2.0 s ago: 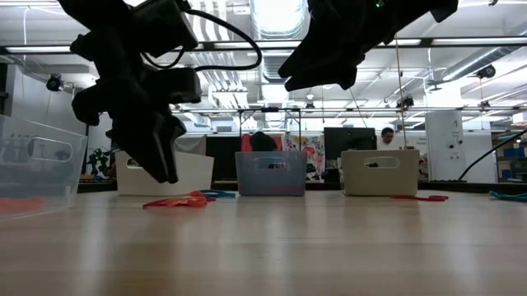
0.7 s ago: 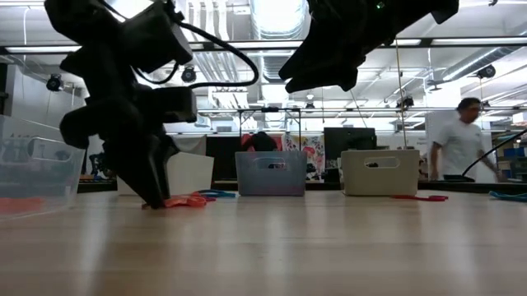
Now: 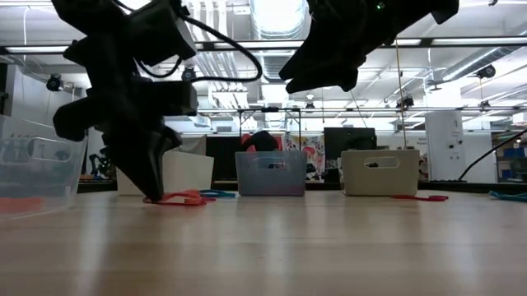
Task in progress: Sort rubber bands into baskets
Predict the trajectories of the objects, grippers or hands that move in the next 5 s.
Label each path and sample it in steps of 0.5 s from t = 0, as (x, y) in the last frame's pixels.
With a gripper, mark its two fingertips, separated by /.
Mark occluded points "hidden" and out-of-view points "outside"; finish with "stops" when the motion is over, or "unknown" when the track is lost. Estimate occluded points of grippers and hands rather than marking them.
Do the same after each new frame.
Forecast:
red rubber band: (175, 199) (176, 199) (177, 200) (178, 200) (183, 193) (205, 156) (238, 111) (260, 95) (269, 86) (262, 98) (259, 105)
orange rubber band: (185, 199) (186, 200) (188, 200) (189, 201) (193, 200) (212, 199) (226, 201) stops
robot's left gripper: (157, 198)/(157, 198) (175, 175)/(174, 175) (160, 191)/(154, 192) (157, 203)/(148, 204) (155, 204)/(155, 204) (212, 107)/(212, 107) (234, 68)/(234, 68) (258, 35)/(258, 35) (264, 26)/(264, 26) (261, 39)/(259, 35) (231, 45)/(226, 40)
robot's right gripper: (281, 77)/(287, 88) (281, 77)/(287, 88) (281, 77)/(287, 88) (281, 77)/(287, 88) (281, 77)/(287, 88) (281, 77)/(287, 88) (273, 59)/(278, 71) (259, 71)/(267, 81) (249, 80)/(255, 84) (251, 77)/(251, 77) (253, 77)/(253, 77)

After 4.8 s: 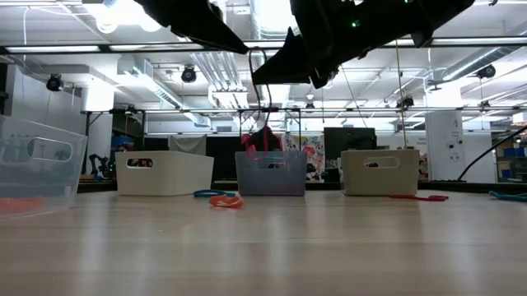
red rubber band: (259, 105) (259, 105) (262, 129) (266, 161) (269, 185) stops
robot's left gripper: (245, 50)/(240, 46) (211, 50)/(204, 43) (198, 68)/(192, 61) (197, 73)/(191, 67) (194, 82)/(188, 78) (207, 132)/(198, 137) (206, 168)/(197, 174) (208, 184)/(201, 191) (210, 189)/(205, 195) (214, 173)/(210, 179) (213, 173)/(213, 173)
robot's right gripper: (254, 77)/(254, 77) (253, 73)/(253, 73) (270, 101)/(270, 101) (272, 119)/(273, 119) (271, 109)/(278, 110) (278, 66)/(282, 72) (312, 84)/(314, 91) (328, 85)/(329, 93) stops

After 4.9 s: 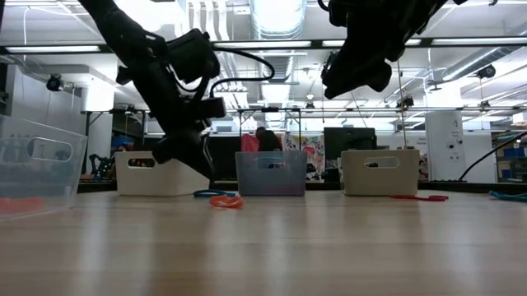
blue rubber band: (214, 194) (214, 194) (214, 194) (214, 194) (212, 193) (207, 193) (206, 194) (204, 194) (202, 194) (208, 169) (190, 111)
robot's left gripper: (212, 174)/(212, 175) (211, 184)/(211, 184) (212, 190)/(212, 190) (216, 185)/(216, 185) (213, 196)/(213, 196) (206, 203)/(206, 203) (201, 167)/(201, 167) (204, 189)/(198, 195) (204, 197)/(202, 198) (209, 170)/(209, 170) (195, 88)/(195, 88)
robot's right gripper: (325, 84)/(326, 93) (323, 83)/(325, 92) (322, 82)/(324, 91) (322, 82)/(324, 91) (322, 82)/(323, 91) (322, 82)/(324, 91) (325, 77)/(326, 86) (322, 73)/(322, 83) (322, 73)/(323, 83) (322, 72)/(322, 82) (319, 69)/(319, 79)

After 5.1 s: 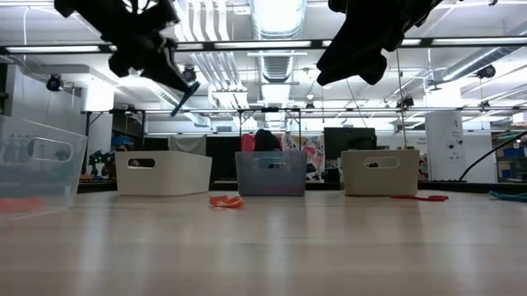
blue rubber band: (185, 99) (170, 142) hidden hidden hidden hidden hidden hidden hidden hidden hidden
blue rubber band: (511, 197) (511, 197) (511, 197) (511, 197) (511, 197) (511, 197) (511, 197) (511, 197) (510, 197) (509, 197) (493, 195)
robot's left gripper: (189, 90)/(189, 90) (174, 131)/(174, 131) (172, 140)/(173, 143) (189, 102)/(189, 103) (192, 71)/(188, 69) (184, 65)/(178, 63) (167, 65)/(160, 61) (172, 67)/(166, 64) stops
robot's right gripper: (319, 68)/(319, 78) (318, 67)/(318, 78) (317, 66)/(318, 77) (322, 76)/(326, 87) (370, 120)/(378, 128) (487, 148)/(500, 145) outside outside (524, 190)/outside (525, 208)/outside outside

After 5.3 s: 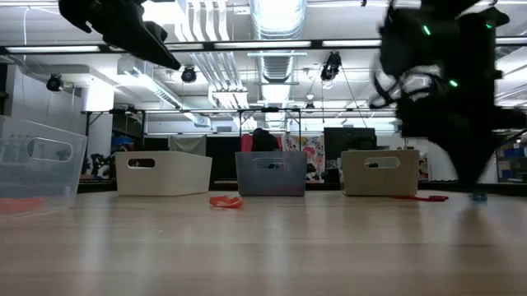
blue rubber band: (477, 193) (434, 199) (434, 199) (434, 199) (413, 185) (360, 149) (307, 113) (265, 91) (236, 91) (230, 93) (219, 93)
robot's left gripper: (177, 67)/(171, 64) (190, 78)/(184, 75) (198, 84)/(192, 82) (199, 84)/(192, 82) (202, 79)/(196, 77) (205, 76)/(199, 73) (216, 74)/(210, 71) (225, 67)/(218, 60) (235, 94)/(233, 91) (232, 110)/(232, 110) (232, 110)/(232, 110)
robot's right gripper: (476, 191)/(476, 191) (342, 140)/(342, 140) (439, 175)/(440, 175) (425, 179)/(424, 176) (440, 215)/(433, 209) (418, 198)/(418, 198) (322, 116)/(322, 116) (259, 83)/(259, 83) (234, 87)/(234, 87) (232, 81)/(232, 81) (231, 79)/(234, 81)

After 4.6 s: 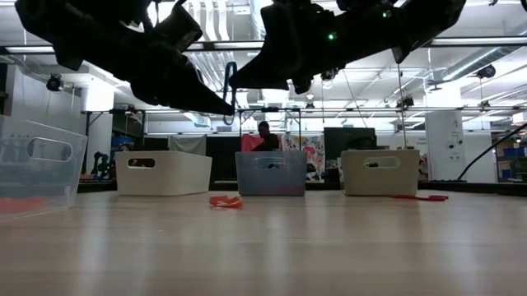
blue rubber band: (230, 93) (216, 93) (191, 108) (171, 132) (169, 142) hidden hidden hidden hidden hidden hidden
robot's left gripper: (232, 111)/(232, 111) (230, 108)/(230, 108) (190, 109)/(190, 109) (159, 145)/(159, 145) (170, 150)/(170, 150) (165, 152)/(166, 152) (165, 143)/(170, 144) (179, 103)/(180, 102) (177, 88)/(172, 84) (180, 79)/(175, 74) (182, 73)/(176, 66)
robot's right gripper: (232, 81)/(232, 81) (233, 79)/(237, 83) (245, 80)/(253, 86) (246, 85)/(254, 90) (250, 94)/(257, 98) (254, 102)/(262, 107) (257, 107)/(265, 111) (258, 106)/(266, 110) (242, 129)/(249, 129) (227, 183)/(240, 178) (236, 208)/(242, 205)

